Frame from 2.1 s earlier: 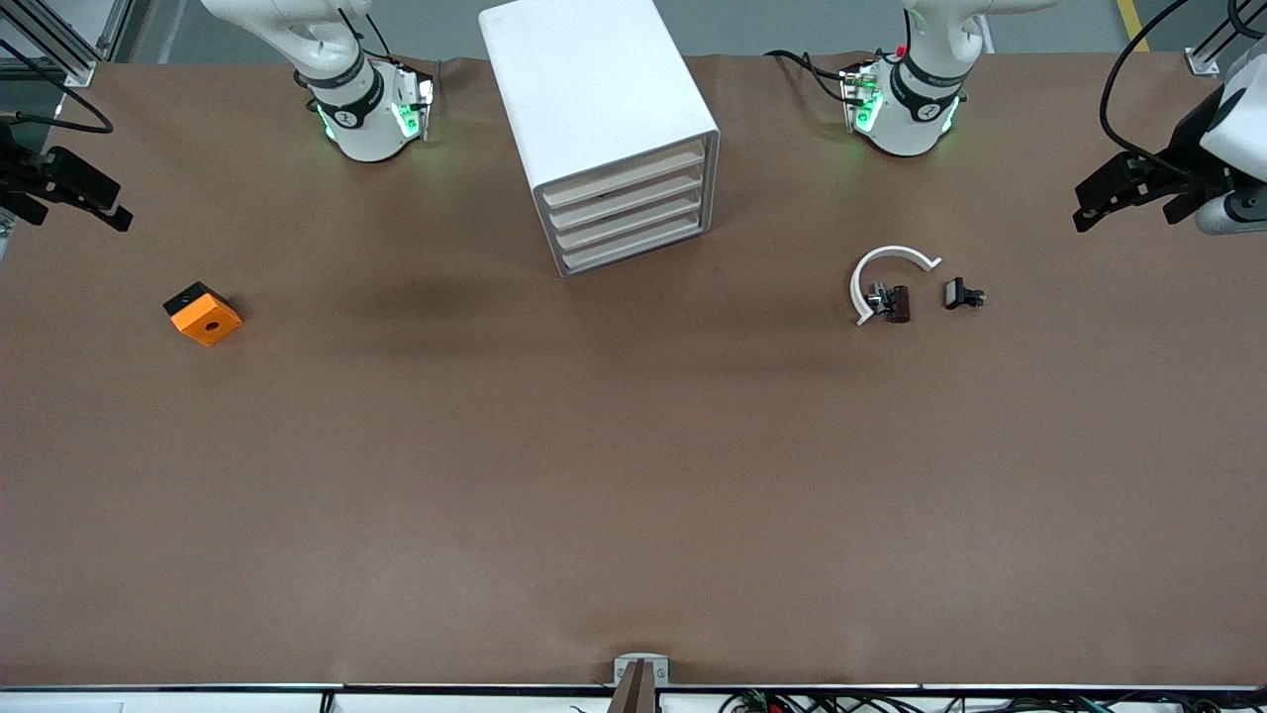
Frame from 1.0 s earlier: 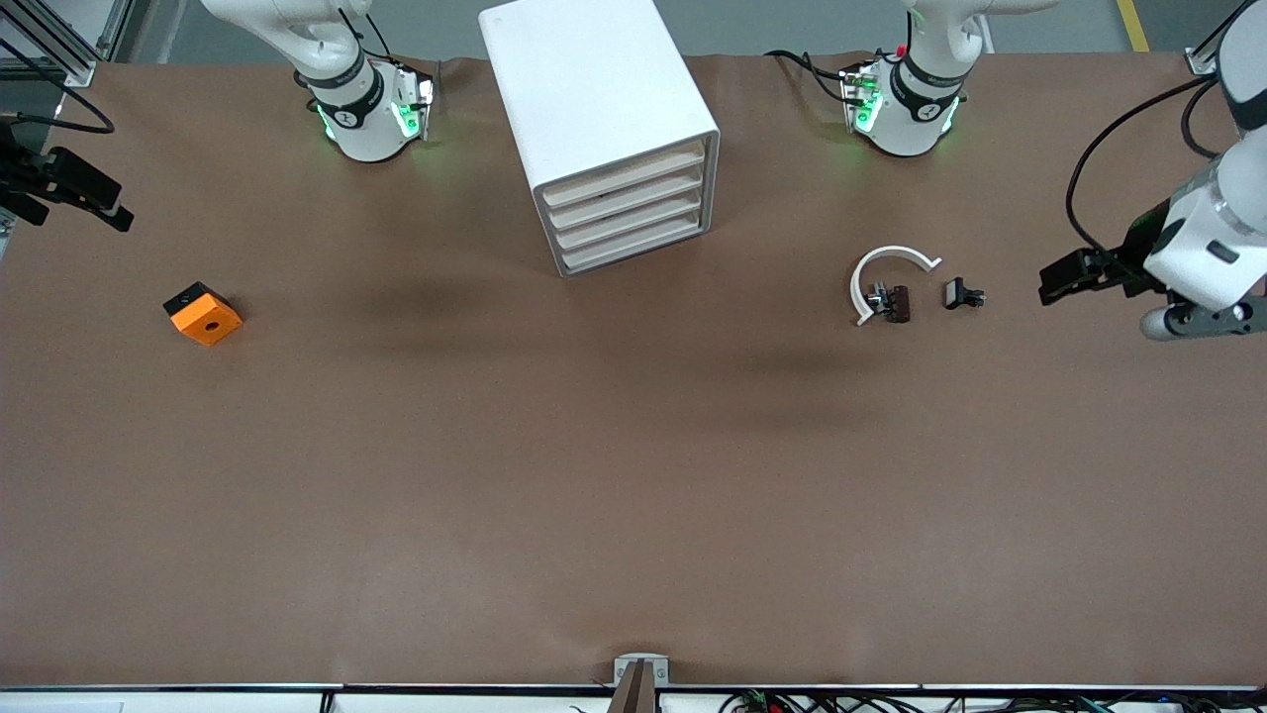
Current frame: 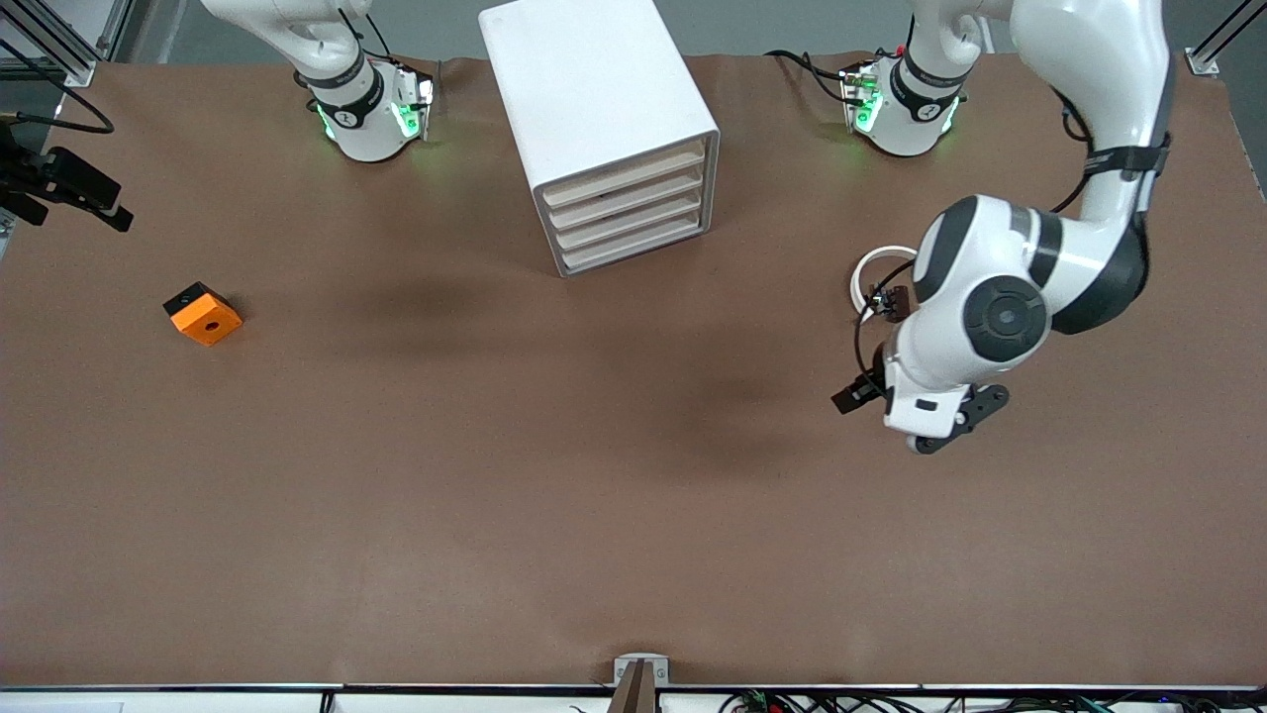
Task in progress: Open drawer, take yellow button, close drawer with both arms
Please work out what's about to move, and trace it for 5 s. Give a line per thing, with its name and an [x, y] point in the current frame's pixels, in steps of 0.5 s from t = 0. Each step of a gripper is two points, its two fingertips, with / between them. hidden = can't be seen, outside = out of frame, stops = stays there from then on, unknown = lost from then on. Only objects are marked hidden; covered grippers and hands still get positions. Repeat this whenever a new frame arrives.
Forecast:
white drawer: [602, 103] [602, 103] [602, 103] [602, 103] [602, 103] [602, 103] [602, 103] [602, 103] [606, 115] [618, 153] [628, 184]
yellow button with black body: hidden hidden hidden hidden hidden hidden hidden hidden hidden [628, 191] [638, 220]
robot's left gripper: [847, 395]/[898, 360] [787, 384]/[820, 337] [724, 369]/[733, 313] [670, 310]/[672, 256] [652, 241]/[657, 195] [632, 212]/[629, 183] [630, 191]/[627, 171] [626, 176]/[624, 168] [628, 180]/[627, 174] [660, 237]/[658, 232] [669, 266]/[667, 254]
robot's right gripper: [47, 219]/[126, 224] [47, 219]/[126, 224] [47, 219]/[126, 224] [49, 219]/[128, 224] [75, 226]/[155, 228] [92, 232]/[171, 233] [96, 233]/[174, 234] [97, 237]/[176, 237] [146, 269]/[221, 266] [238, 280]/[308, 293] [337, 257]/[399, 289]

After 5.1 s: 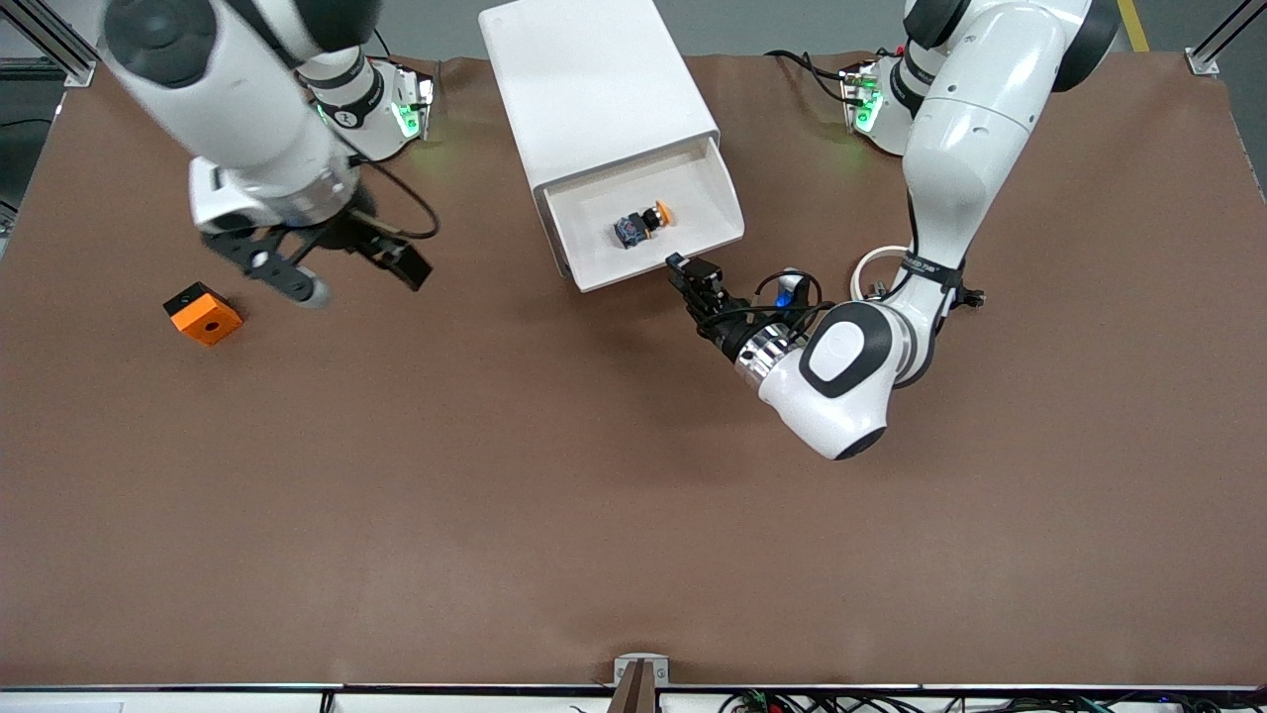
white drawer: [630, 188] [630, 188] [630, 188] [630, 188] [630, 188] [630, 188] [630, 188] [630, 188] [630, 188] [618, 153] [602, 103]
yellow button with black body: [639, 224] [639, 224] [639, 224] [639, 224] [639, 224] [639, 224] [622, 225] [590, 226] [558, 227] [441, 251] [288, 284]
robot's left gripper: [671, 271]/[669, 256] [703, 327]/[701, 281] [810, 387]/[813, 332] [899, 425]/[906, 364] [885, 429]/[930, 384] [843, 407]/[897, 378] [779, 351]/[835, 332] [747, 309]/[804, 294] [712, 275]/[767, 258] [667, 227]/[721, 211] [643, 185]/[697, 171]
robot's right gripper: [357, 248]/[417, 282] [462, 208]/[510, 254] [557, 204]/[599, 250] [593, 215]/[636, 257] [607, 208]/[649, 249] [616, 203]/[656, 241] [626, 217]/[646, 235] [626, 219]/[646, 237] [551, 218]/[575, 238] [397, 242]/[429, 253] [277, 288]/[309, 292]

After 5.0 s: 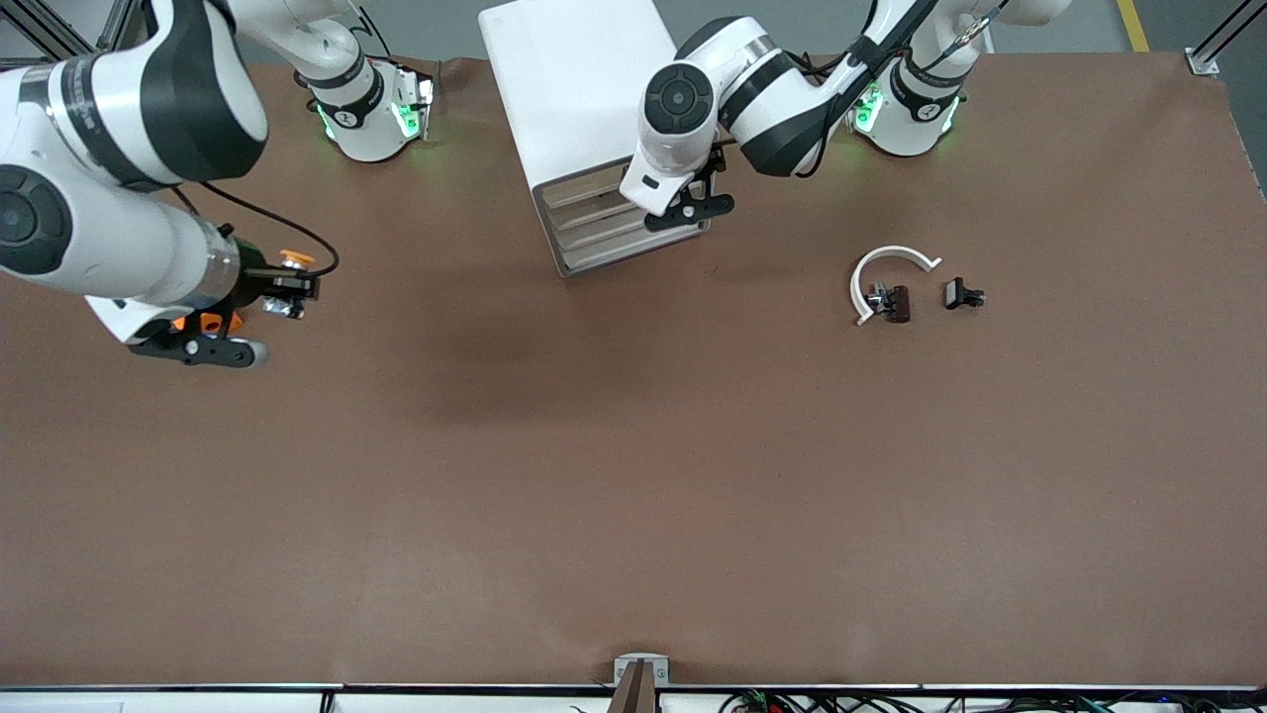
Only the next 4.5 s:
yellow button with black body: [289, 283] [258, 325] [233, 360] [252, 370] [271, 374] stops
robot's left gripper: [644, 186]/[697, 172] [643, 190]/[696, 174] [734, 306]/[787, 277] [893, 383]/[947, 352] [1004, 369]/[1067, 341] [1103, 292]/[1189, 275] [1086, 240]/[1175, 230] [1073, 240]/[1157, 232] [1061, 238]/[1146, 231] [1082, 223]/[1168, 216]
robot's right gripper: [279, 286]/[312, 291] [234, 336]/[264, 338] [219, 363]/[247, 361] [239, 379]/[264, 376] [263, 377]/[286, 375] [251, 375]/[294, 371] [227, 375]/[280, 373] [208, 360]/[268, 359] [129, 317]/[201, 318] [58, 277]/[141, 279]

